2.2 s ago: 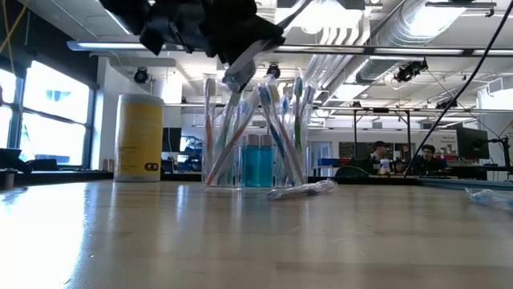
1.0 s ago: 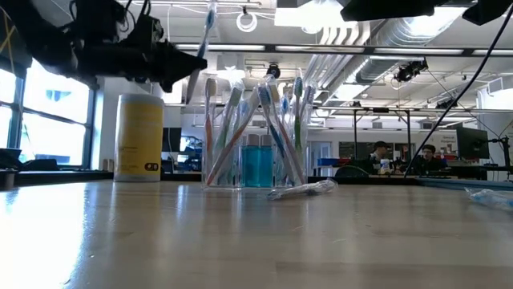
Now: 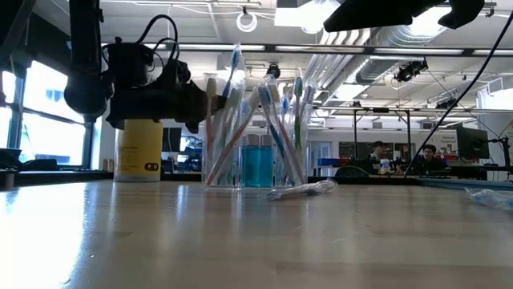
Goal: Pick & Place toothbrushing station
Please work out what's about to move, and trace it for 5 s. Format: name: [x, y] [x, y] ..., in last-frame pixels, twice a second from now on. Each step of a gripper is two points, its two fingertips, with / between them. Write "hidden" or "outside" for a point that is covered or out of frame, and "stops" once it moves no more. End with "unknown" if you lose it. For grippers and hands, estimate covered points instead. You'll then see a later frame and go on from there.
wrapped white and blue toothbrush: [224, 98] [220, 109] [220, 125] [220, 127] [222, 129] stops
robot's left gripper: [232, 103]/[232, 102] [224, 114]/[224, 113] [222, 129]/[221, 127] [221, 135]/[221, 132] [222, 132]/[219, 125] [222, 131]/[218, 125] [224, 122]/[220, 120] [226, 123]/[221, 123] [226, 124]/[221, 124] [225, 127]/[221, 127] [225, 128]/[220, 129]
robot's right gripper: [327, 27]/[327, 27] [328, 29]/[328, 29] [325, 31]/[325, 31] [315, 43]/[315, 43] [315, 44]/[315, 44] [317, 47]/[317, 47] [317, 47]/[317, 47] [291, 26]/[291, 26] [253, 22]/[253, 22] [223, 62]/[224, 62] [222, 49]/[222, 49]

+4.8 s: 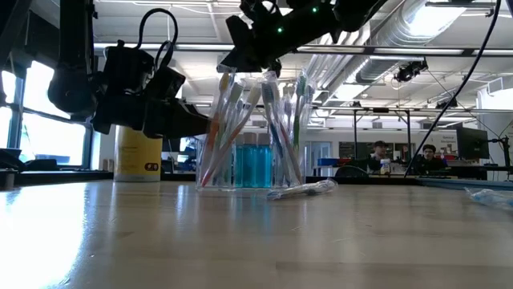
robot's left gripper: [225, 127]/[220, 128] [225, 128]/[220, 129] [225, 128]/[220, 129] [226, 118]/[223, 119] [223, 92]/[219, 92] [204, 47]/[200, 43] [181, 2]/outside [232, 48]/[222, 31] [236, 92]/[222, 77] [197, 81]/[162, 57] [132, 97]/[75, 73]
robot's right gripper: [218, 69]/[218, 69] [227, 72]/[227, 72] [217, 70]/[217, 70] [216, 69]/[216, 69] [211, 56]/[211, 56] [247, 38]/[247, 38] [330, 67]/[330, 67] [375, 70]/[375, 70] [407, 100]/[407, 100] outside [492, 137]/outside

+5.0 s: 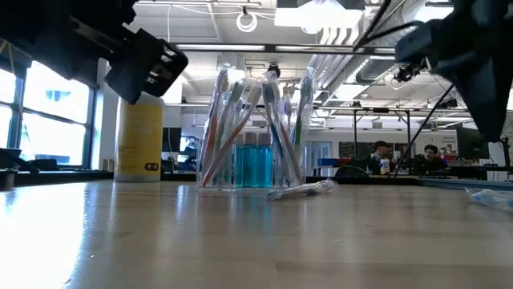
wrapped light blue toothbrush: [494, 199] [494, 199] [490, 200] [414, 142] [370, 84] [382, 77] [376, 83] [342, 61] [307, 70] [296, 95] [290, 121]
robot's left gripper: [132, 97]/[75, 73] [52, 97]/outside outside [77, 116]/outside [166, 112]/[127, 100] [215, 108]/[194, 99] [225, 101]/[207, 89] [221, 101]/[199, 89] [210, 114]/[188, 104] [193, 131]/[170, 121] [187, 135]/[163, 125]
robot's right gripper: [492, 137]/outside [488, 203]/outside [487, 229]/outside [403, 169]/[403, 169] [353, 51]/[354, 51] [379, 80]/[380, 80] [379, 97]/[380, 97] [329, 65]/[329, 65] [305, 62]/[306, 62] [271, 97]/[271, 97] [282, 130]/[282, 131]

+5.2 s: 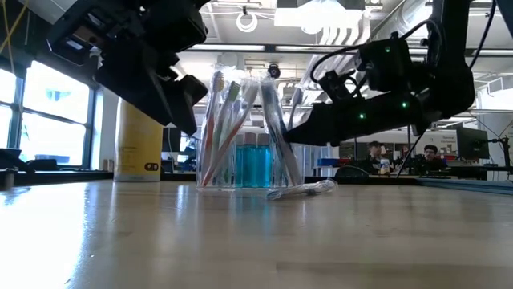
robot's left gripper: [191, 132]/[168, 122] [190, 130]/[167, 118] [193, 128]/[170, 116] [248, 95]/[243, 88] [297, 124]/[305, 121] [279, 139]/[289, 149] [277, 107]/[287, 121] [289, 160]/[303, 163] [294, 199]/[308, 207] [302, 185]/[305, 191] [293, 182]/[297, 188]
robot's right gripper: [282, 139]/[283, 139] [286, 132]/[292, 134] [289, 117]/[294, 114] [310, 87]/[318, 82] [335, 80]/[343, 75] [351, 72]/[358, 67] [352, 72]/[359, 67] [356, 69]/[362, 64] [368, 63]/[374, 57] stops

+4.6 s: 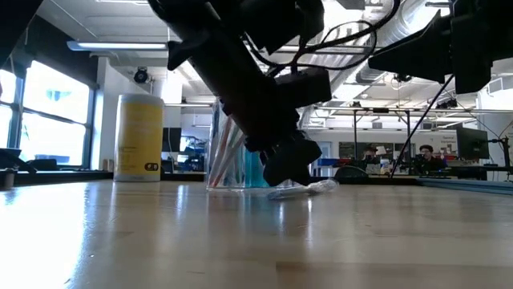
wrapped dark blue toothbrush: [304, 189] [308, 188] [319, 189] [330, 176] [330, 168] [320, 180] [313, 189] stops
robot's left gripper: [302, 177]/[305, 183] [291, 186]/[296, 193] [287, 209]/[296, 216] [292, 205]/[292, 205] [307, 90]/[307, 90] [311, 47]/[311, 47] [323, 130]/[325, 133] [305, 169]/[315, 175] [300, 181]/[307, 188] [291, 192]/[295, 201] [276, 204]/[276, 206]
robot's right gripper: [371, 62]/[376, 57] [371, 62]/[376, 57] [373, 61]/[378, 55] [377, 58]/[382, 53] outside outside outside outside stops

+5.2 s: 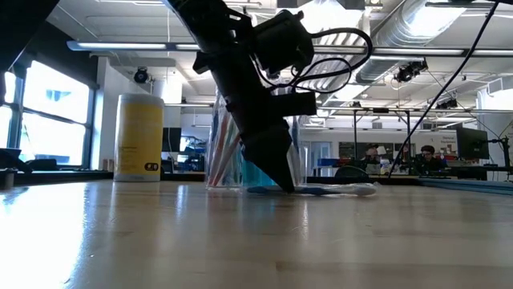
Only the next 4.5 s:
wrapped dark blue toothbrush: [310, 190] [310, 132] [309, 80] [307, 36] [306, 1] [310, 2] [322, 14] [310, 54] [306, 83] [303, 109]
robot's left gripper: [276, 204]/[277, 204] [283, 151]/[283, 151] [290, 69]/[290, 69] outside outside outside outside outside [202, 19]/[197, 12] [203, 28]/[198, 22]
robot's right gripper: outside outside outside/[430, 6] outside/[368, 4] outside outside outside [308, 28]/[309, 28] [292, 93]/[293, 93] [295, 106]/[295, 106]

